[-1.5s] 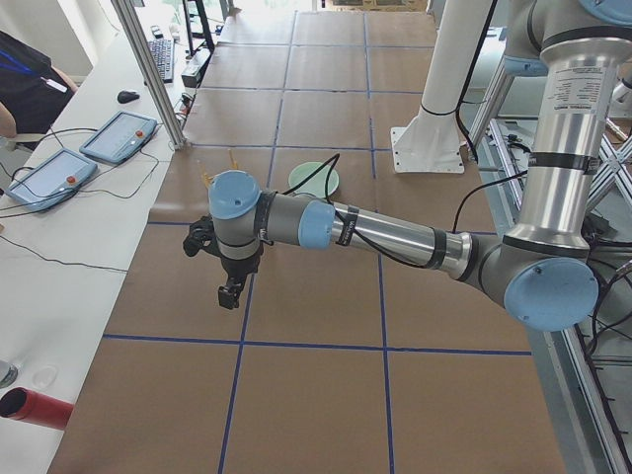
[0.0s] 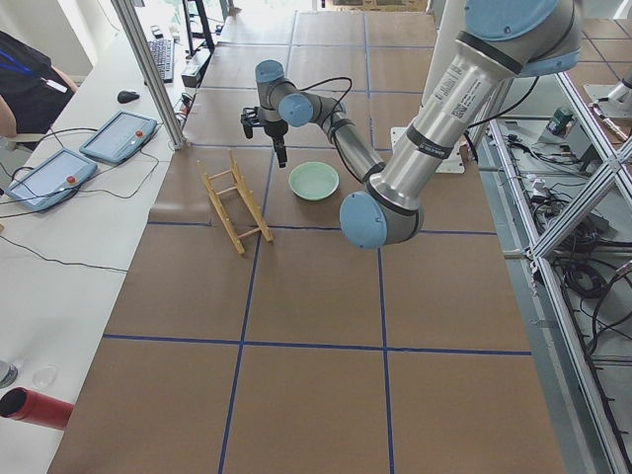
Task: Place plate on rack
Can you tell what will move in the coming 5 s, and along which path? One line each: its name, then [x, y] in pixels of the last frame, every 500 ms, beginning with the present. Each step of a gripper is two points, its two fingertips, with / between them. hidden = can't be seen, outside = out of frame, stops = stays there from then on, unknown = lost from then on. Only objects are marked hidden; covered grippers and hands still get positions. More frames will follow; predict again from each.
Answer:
light green plate: [314, 181] [314, 181] [314, 181] [314, 181] [314, 181] [314, 181] [313, 181] [310, 179] [299, 164] [269, 135] [238, 106]
robot's left gripper: [281, 168]/[277, 150] [299, 164]/[292, 152] [310, 166]/[303, 156] [308, 167]/[305, 160] [306, 165]/[306, 164] [306, 166]/[304, 163] [306, 171]/[304, 168] [304, 167]/[304, 167] [290, 134]/[290, 134] [262, 83]/[262, 83] [235, 62]/[234, 61]

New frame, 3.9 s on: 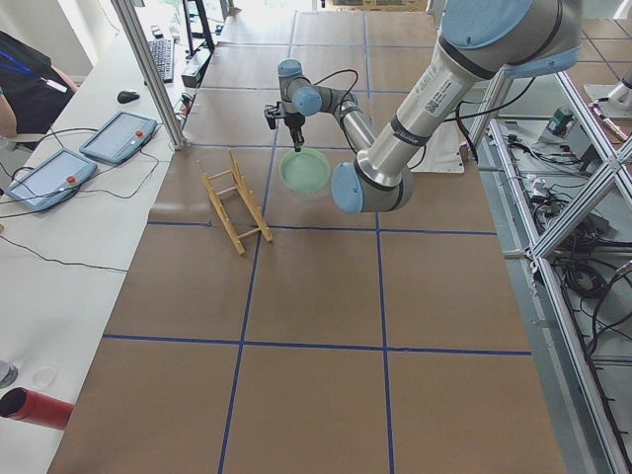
light green plate: [305, 170] [275, 141] [244, 112] [221, 98] [215, 117] [210, 136] [209, 148] [212, 155] [213, 160] stops
robot's left gripper: [294, 143]/[294, 143] [268, 92]/[268, 92] [240, 64]/[239, 63] [209, 66]/[209, 65] [195, 79]/[195, 79] [204, 107]/[204, 107] [209, 119]/[209, 118] [211, 129]/[211, 129] [217, 134]/[217, 134] [214, 139]/[213, 137] [212, 151]/[206, 126]

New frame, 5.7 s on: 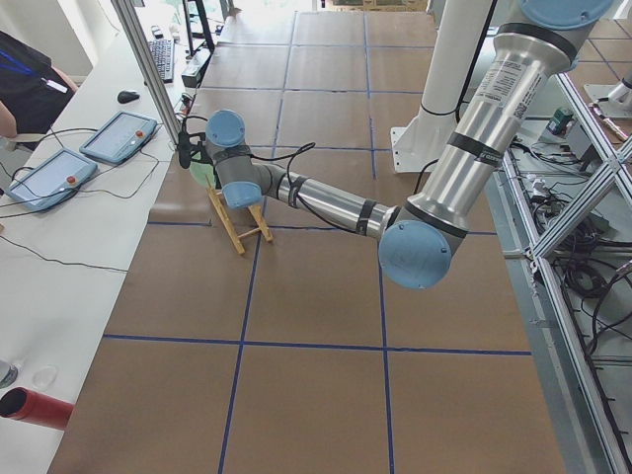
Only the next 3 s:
robot's left gripper: [219, 180]/[218, 151] [219, 245]/[228, 217] [229, 313]/[244, 283] [232, 352]/[249, 317] [231, 349]/[245, 313] stops

